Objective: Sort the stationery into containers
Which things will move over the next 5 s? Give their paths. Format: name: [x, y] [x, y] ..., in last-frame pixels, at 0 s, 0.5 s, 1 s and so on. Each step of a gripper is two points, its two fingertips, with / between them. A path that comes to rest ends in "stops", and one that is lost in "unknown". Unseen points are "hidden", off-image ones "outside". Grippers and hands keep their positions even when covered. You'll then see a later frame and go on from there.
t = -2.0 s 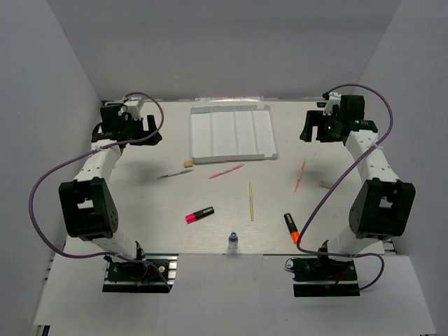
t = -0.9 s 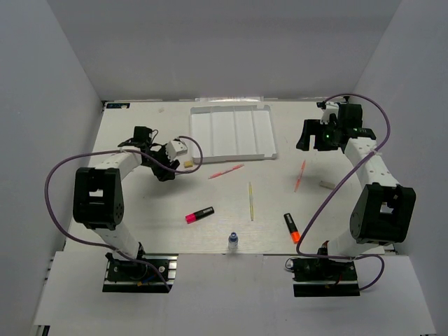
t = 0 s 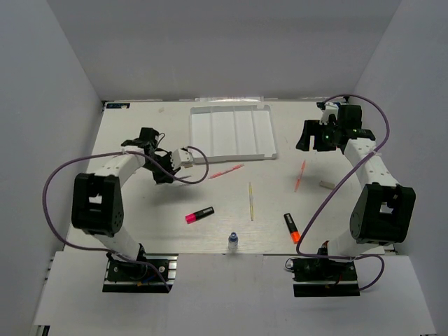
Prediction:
dark blue and clear pen: [174, 179] [185, 116] [201, 127] [204, 137] stops
thin pink pen: [226, 171] [226, 171] [226, 171] [226, 171] [226, 171] [226, 171] [226, 171] [227, 170] [227, 171] [221, 166] [206, 123]
robot's left gripper: [172, 181]/[172, 181] [185, 113]/[185, 113] [202, 131]/[202, 131] [197, 132]/[207, 129] [188, 111]/[199, 108] [179, 115]/[185, 112] [181, 119]/[186, 116] [182, 121]/[186, 119] [182, 122]/[187, 120] [173, 118]/[178, 115] [167, 116]/[173, 112]
robot's right gripper: [297, 146]/[314, 146] [301, 144]/[319, 146] [304, 134]/[315, 133] [278, 143]/[286, 134] [242, 148]/[242, 146] [223, 173]/[221, 170] [226, 176]/[224, 172] [228, 173]/[224, 169] [229, 172]/[228, 171] [219, 170]/[219, 169] [207, 122]/[208, 122]

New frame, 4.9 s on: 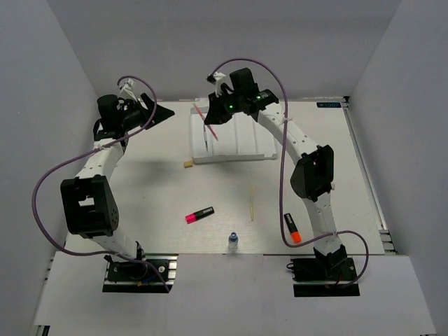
thin pink pen: [206, 122] [204, 130] [194, 141] stops
thin yellow pen: [251, 201] [251, 201] [251, 201] [251, 201] [251, 201] [251, 201] [251, 201] [252, 193] [250, 157] [198, 115] [201, 123]
robot's left gripper: [167, 116]/[173, 112] [167, 122]/[173, 118] [165, 128]/[173, 124] [211, 145]/[217, 148] [239, 184]/[245, 186] [239, 194]/[250, 197] [247, 198]/[255, 201] [248, 199]/[248, 199] [259, 135]/[260, 136] [197, 114]/[198, 114] [195, 124]/[203, 123]
robot's right gripper: [205, 123]/[206, 122] [205, 128]/[205, 128] [202, 128]/[210, 131] [254, 97]/[263, 99] [298, 142]/[307, 146] [304, 140]/[313, 145] [304, 142]/[313, 147] [303, 147]/[311, 151] [303, 155]/[307, 157] [300, 160]/[308, 163] [300, 160]/[307, 163]

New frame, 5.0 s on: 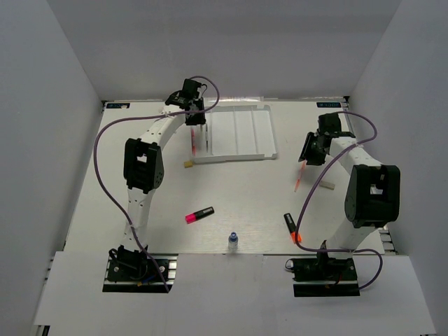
thin yellow pen: [201, 123] [207, 134] stops
thin orange pen: [300, 176] [300, 176] [300, 176] [284, 165] [223, 133] [203, 130] [197, 139] stops
robot's left gripper: [196, 124]/[202, 123] [193, 124]/[205, 122] [186, 123]/[201, 121] [177, 122]/[192, 118] [168, 129]/[184, 124] [168, 132]/[185, 126] [174, 142]/[188, 141] [189, 187]/[190, 201] [201, 223]/[195, 240] [220, 225]/[213, 240] [231, 230]/[223, 245]
robot's right gripper: [300, 160]/[307, 163] [300, 174]/[306, 176] [298, 179]/[300, 180] [294, 153]/[294, 153] [216, 119]/[216, 119] [203, 130]/[203, 130] [200, 132]/[206, 132] [245, 103]/[251, 102] [284, 127]/[290, 127] [292, 126]/[297, 127] [294, 131]/[299, 132]

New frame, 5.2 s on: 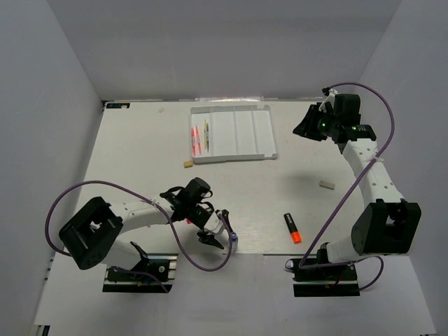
clear bottle with blue cap: [233, 242] [233, 242] [233, 242] [238, 224] [247, 181] [229, 140] [220, 133] [224, 137] [231, 139] stops
robot's left gripper: [234, 234]/[225, 248] [236, 238]/[227, 252] [238, 237]/[230, 250] [237, 239]/[233, 246] [247, 180]/[250, 185] [225, 140]/[230, 139] [218, 138]/[223, 137] [216, 136]/[224, 135] [214, 130]/[225, 130] [193, 133]/[207, 136] [187, 139]/[203, 143]
robot's right gripper: [294, 131]/[300, 132] [295, 133]/[300, 134] [295, 133]/[300, 135] [295, 136]/[300, 137] [296, 139]/[301, 140] [296, 139]/[301, 140] [295, 143]/[300, 144] [293, 148]/[302, 150] [293, 169]/[297, 168] [285, 199]/[293, 195] [287, 214]/[297, 205]

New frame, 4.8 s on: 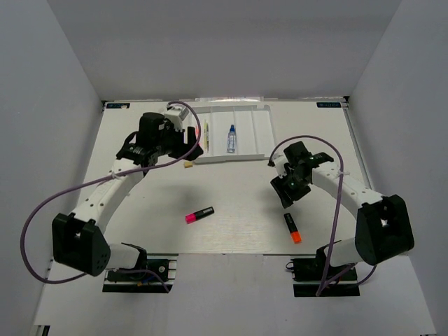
black highlighter with orange cap: [293, 228] [293, 228] [293, 228] [285, 207] [265, 165] [246, 130] [246, 140] stops
black highlighter with pink cap: [199, 215] [199, 215] [199, 215] [199, 215] [199, 215] [199, 215] [199, 215] [199, 215] [201, 213] [237, 174] [251, 129]
robot's left gripper: [187, 147]/[202, 150] [187, 140]/[203, 144] [187, 138]/[202, 142] [186, 139]/[202, 143] [186, 142]/[202, 146] [185, 149]/[201, 153] [182, 182]/[193, 192] [197, 204]/[203, 217] [197, 211]/[200, 218] [246, 166]/[251, 170] [251, 128]/[257, 129]
robot's right gripper: [284, 206]/[294, 199] [290, 224]/[301, 214] [289, 229]/[299, 221] [285, 218]/[289, 215] [245, 136]/[249, 133] [244, 130]/[248, 128] [239, 132]/[252, 128] [254, 117]/[269, 112] [271, 125]/[287, 120] [306, 137]/[325, 135] [311, 152]/[329, 152]

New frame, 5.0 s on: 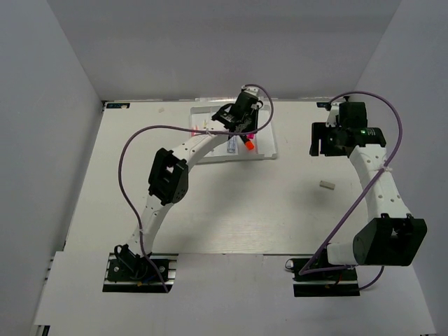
grey-white eraser: [327, 185] [327, 185] [327, 185] [327, 185] [327, 185] [324, 179] [317, 165] stops
robot's left gripper: [249, 127]/[255, 128] [243, 127]/[248, 127] [243, 129]/[251, 128] [241, 122]/[254, 122] [213, 107]/[227, 111] [195, 142]/[208, 144] [169, 153]/[182, 148] stops
robot's right gripper: [311, 152]/[329, 152] [312, 156]/[329, 156] [315, 164]/[331, 164] [319, 166]/[330, 164] [321, 187]/[331, 176] [323, 186]/[329, 179] [314, 144]/[314, 144] [281, 128]/[287, 126] [313, 161]/[326, 159] [314, 166]/[322, 164] [316, 165]/[319, 164]

